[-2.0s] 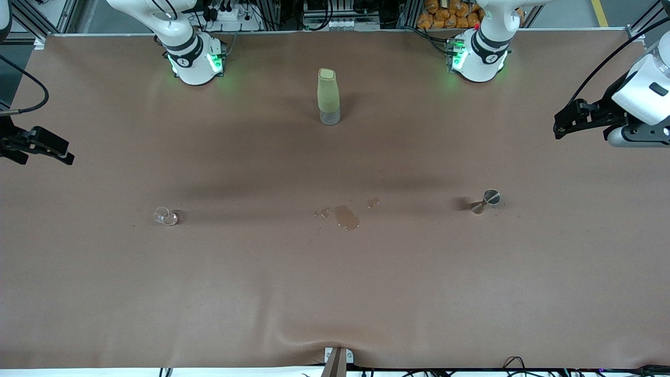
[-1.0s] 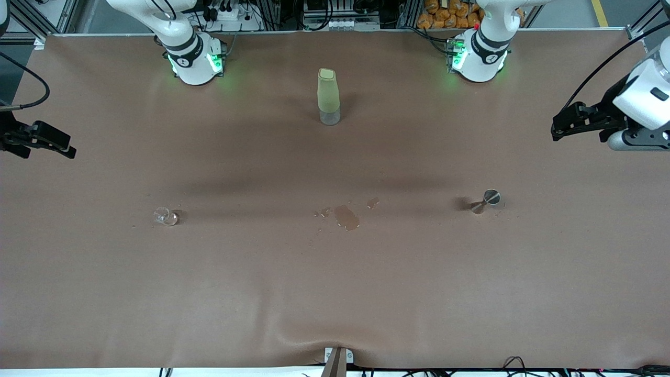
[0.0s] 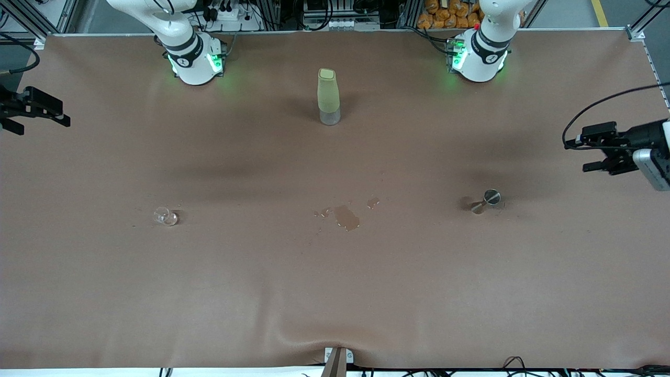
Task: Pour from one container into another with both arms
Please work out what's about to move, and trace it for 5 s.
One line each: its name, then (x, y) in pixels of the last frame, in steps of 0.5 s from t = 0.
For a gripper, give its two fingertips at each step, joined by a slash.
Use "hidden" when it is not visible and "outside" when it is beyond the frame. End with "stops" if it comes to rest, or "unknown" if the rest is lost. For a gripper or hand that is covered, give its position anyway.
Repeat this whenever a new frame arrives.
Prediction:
robot's left gripper: (565, 148)/(582, 169) (534, 165)/(536, 192) (514, 175)/(513, 204) (502, 186)/(501, 209) (490, 191)/(490, 210) (485, 193)/(485, 209) (483, 195)/(483, 209) (480, 196)/(480, 210) (478, 198)/(478, 208) (478, 200)/(478, 207) (478, 204)/(478, 210)
robot's right gripper: (26, 131)/(69, 123) (22, 141)/(57, 114) (21, 155)/(41, 117) (17, 169)/(28, 132) (53, 194)/(59, 160) (95, 214)/(99, 184) (121, 224)/(127, 196) (134, 225)/(142, 200) (147, 224)/(155, 198) (152, 226)/(160, 201) (151, 231)/(162, 205)

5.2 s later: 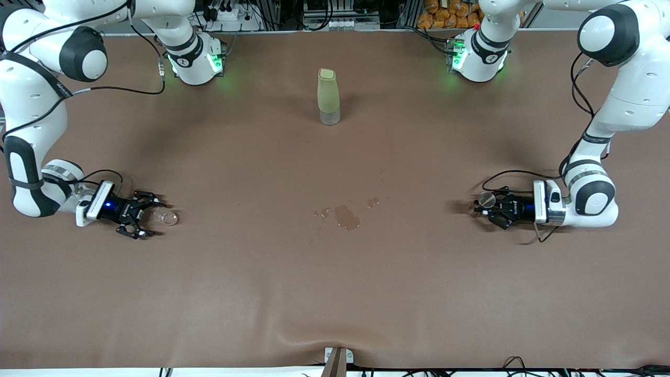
small clear glass cup: (166, 217) (166, 217) (165, 220) (164, 218) (168, 213) (157, 205) (159, 192) (200, 191) (253, 189) (298, 188) (317, 191)
steel jigger: (481, 204) (447, 202) (411, 201) (374, 199) (347, 199) (331, 194) (325, 198) (321, 202) (322, 207) (325, 213) (327, 216)
robot's left gripper: (474, 203)/(474, 210) (441, 199)/(440, 205) (403, 198)/(402, 204) (365, 193)/(364, 200) (339, 193)/(338, 200) (325, 188)/(324, 195) (320, 197)/(319, 204) (314, 199)/(313, 206) (315, 205)/(315, 212) (320, 213)/(320, 220) (321, 215)/(321, 221)
robot's right gripper: (154, 232)/(165, 207) (168, 235)/(177, 209) (176, 230)/(181, 216) (184, 223)/(185, 218) (194, 215)/(195, 210) (181, 207)/(181, 201) (180, 185)/(179, 178) (232, 192)/(231, 184) (291, 188)/(291, 180) (338, 187)/(338, 180) (343, 194)/(343, 187)

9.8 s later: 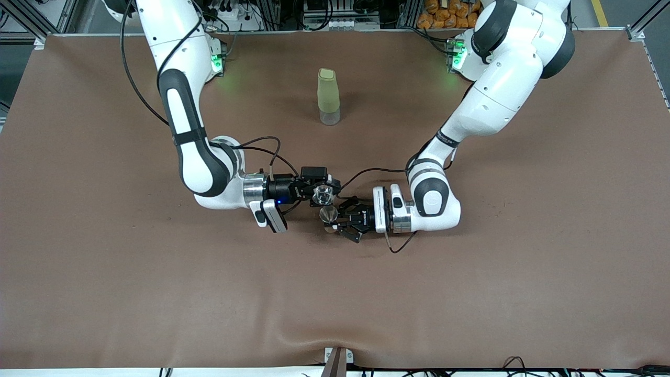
small clear glass cup: (323, 195) (323, 195) (323, 196) (323, 197) (322, 197) (322, 196) (320, 195) (304, 197) (264, 203) (225, 208) (197, 212)
steel jigger: (330, 219) (329, 219) (328, 219) (328, 219) (328, 220) (329, 222) (327, 222) (339, 220) (374, 218) (409, 215) (438, 213)
robot's left gripper: (323, 218)/(323, 225) (322, 218)/(322, 225) (321, 217)/(321, 224) (321, 217)/(321, 224) (321, 218)/(321, 225) (323, 221)/(324, 228) (321, 221)/(321, 228) (320, 221)/(321, 227) (337, 231)/(337, 238) (384, 216)/(384, 223) (449, 206)/(449, 212)
robot's right gripper: (349, 187)/(349, 183) (349, 187)/(349, 184) (349, 188)/(348, 185) (347, 189)/(347, 186) (347, 189)/(347, 187) (347, 186)/(346, 185) (346, 187)/(345, 185) (339, 191)/(338, 186) (313, 202)/(313, 196) (260, 209)/(260, 203) (208, 219)/(208, 213)

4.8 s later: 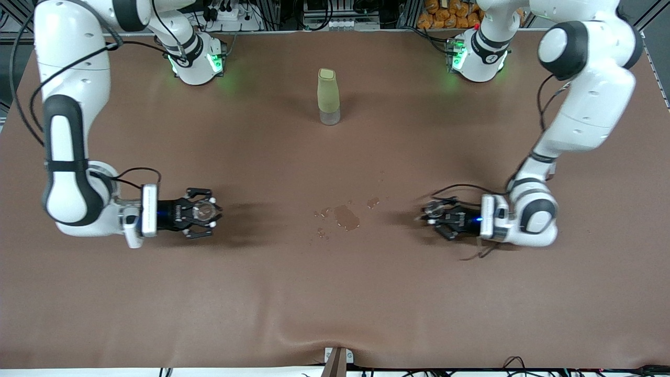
small clear glass cup: (203, 212) (189, 213) (175, 214) (163, 215) (169, 214) stops
steel jigger: (429, 214) (449, 211) (469, 209) (488, 206) stops
robot's left gripper: (420, 211)/(419, 217) (468, 204)/(467, 211) (477, 203)/(476, 209) (480, 202)/(479, 208) (478, 201)/(477, 208) (480, 195)/(479, 215) (509, 196)/(508, 224) (555, 199)/(557, 227) (553, 185)/(572, 213) (540, 163)/(576, 184) (546, 155)/(587, 170)
robot's right gripper: (229, 215)/(229, 209) (189, 222)/(190, 216) (181, 224)/(182, 218) (182, 221)/(183, 217) (187, 219)/(188, 214) (189, 218)/(190, 213) (187, 222)/(190, 210) (174, 230)/(180, 204) (149, 230)/(153, 203) (100, 222)/(104, 191) (71, 197)/(87, 169)

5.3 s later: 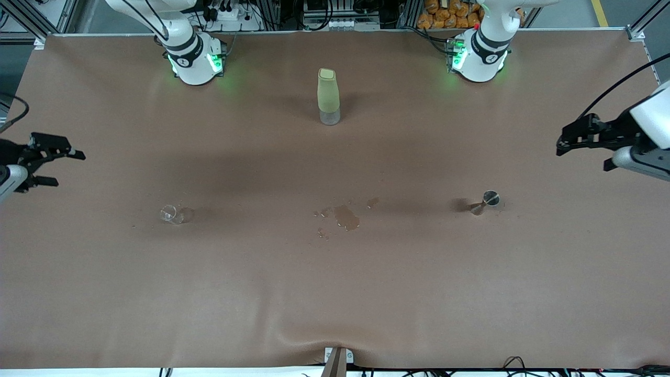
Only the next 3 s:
robot's left gripper: (558, 152)/(601, 166) (570, 140)/(613, 147) (572, 132)/(617, 133) (572, 122)/(617, 122) (556, 121)/(600, 120) stops
robot's right gripper: (59, 182)/(84, 157) (64, 162)/(97, 143) (54, 171)/(91, 153) (52, 166)/(92, 156) (58, 158)/(98, 156) (58, 149)/(97, 147) (54, 146)/(93, 145)

